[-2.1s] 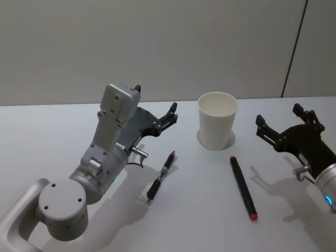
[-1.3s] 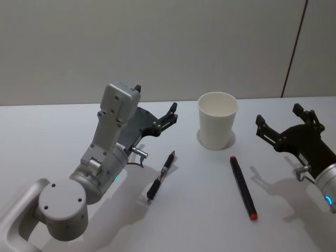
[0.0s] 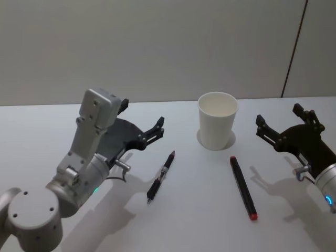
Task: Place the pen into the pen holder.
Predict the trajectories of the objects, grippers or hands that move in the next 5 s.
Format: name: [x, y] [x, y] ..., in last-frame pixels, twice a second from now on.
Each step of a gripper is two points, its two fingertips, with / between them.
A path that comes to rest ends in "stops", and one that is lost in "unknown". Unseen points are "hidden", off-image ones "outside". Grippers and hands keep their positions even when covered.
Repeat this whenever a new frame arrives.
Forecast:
robot's left gripper: [128, 102]/[161, 120] [122, 116]/[155, 135] [125, 136]/[157, 155] [130, 150]/[161, 169] [135, 160]/[165, 178] [138, 165]/[168, 183] [143, 167]/[173, 185] [144, 170]/[174, 188] [145, 170]/[174, 188] [147, 172]/[173, 188] [148, 174]/[171, 187]

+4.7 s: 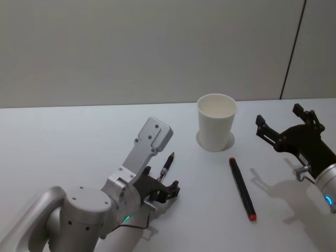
black and silver ballpoint pen: [161, 178] [160, 178] [160, 178] [160, 178] [160, 178] [160, 178] [157, 171] [154, 164] [151, 157] [154, 142] [158, 127]
robot's left gripper: [147, 173]/[172, 187] [148, 176]/[171, 187] [148, 179]/[168, 188] [148, 179]/[165, 188] [153, 180]/[165, 187] [154, 182]/[162, 186] [154, 182]/[159, 184] [153, 179]/[158, 181] [145, 161]/[150, 162] [142, 142]/[147, 144] [149, 131]/[154, 133]

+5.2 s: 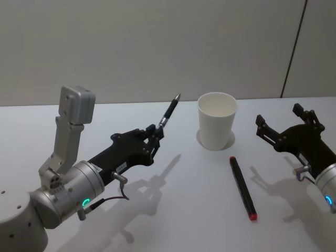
black and silver ballpoint pen: [162, 124] [186, 127] [208, 129] [218, 130] [221, 131] stops
robot's left gripper: [156, 130]/[161, 133] [180, 132]/[184, 136] [201, 135]/[206, 139] [210, 136]/[214, 141] [212, 137]/[216, 141] stops
robot's right gripper: [258, 116]/[294, 105] [258, 116]/[294, 105] [258, 116]/[294, 105] [257, 115]/[292, 104] [256, 114]/[288, 102] [258, 125]/[285, 113] [258, 131]/[274, 123] [253, 125]/[262, 121] [236, 116]/[247, 114] [225, 108]/[239, 108] [222, 105]/[234, 105]

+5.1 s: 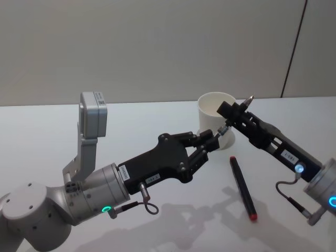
black and silver ballpoint pen: [222, 131] [222, 131] [224, 131] [224, 131] [224, 131] [240, 128] [247, 109] [250, 86] [247, 72] [234, 77] [225, 92]
robot's left gripper: [213, 137]/[217, 141] [213, 137]/[217, 141] [213, 136]/[218, 142] [210, 129]/[225, 148] [206, 125]/[229, 153] stops
robot's right gripper: [222, 104]/[233, 105] [227, 105]/[230, 105] [227, 105]/[230, 105] [227, 105]/[230, 105] [228, 105]/[230, 105] [244, 103]/[247, 102] [260, 87]/[264, 86] [258, 60]/[263, 58] [245, 49]/[250, 46] [228, 57]/[233, 54] [217, 66]/[222, 64]

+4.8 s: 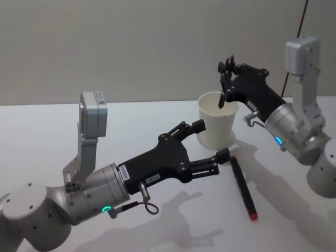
black and silver ballpoint pen: [226, 83] [223, 105] [222, 117] stops
robot's left gripper: [206, 125]/[229, 153] [206, 125]/[229, 153] [206, 125]/[229, 154] [206, 125]/[229, 153] [206, 125]/[229, 153] [201, 122]/[226, 149] [185, 114]/[214, 136] [168, 105]/[199, 125] [151, 95]/[183, 113] [140, 89]/[173, 106] [139, 89]/[173, 106]
robot's right gripper: [221, 63]/[226, 61] [212, 69]/[222, 64] [202, 74]/[227, 62] [200, 73]/[232, 58] [209, 65]/[242, 49] [218, 74]/[252, 59] [240, 96]/[274, 84] [257, 114]/[292, 103] [258, 116]/[294, 105] [258, 117]/[294, 105] [257, 120]/[292, 109]

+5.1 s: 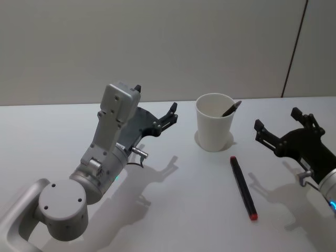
robot's right gripper: [257, 121]/[292, 109] [258, 128]/[294, 115] [258, 133]/[295, 121] [261, 138]/[298, 128] [256, 148]/[293, 139] [248, 159]/[285, 149] [242, 167]/[278, 156] [237, 173]/[272, 161] [231, 176]/[265, 163] [226, 177]/[259, 165] [222, 177]/[255, 164]

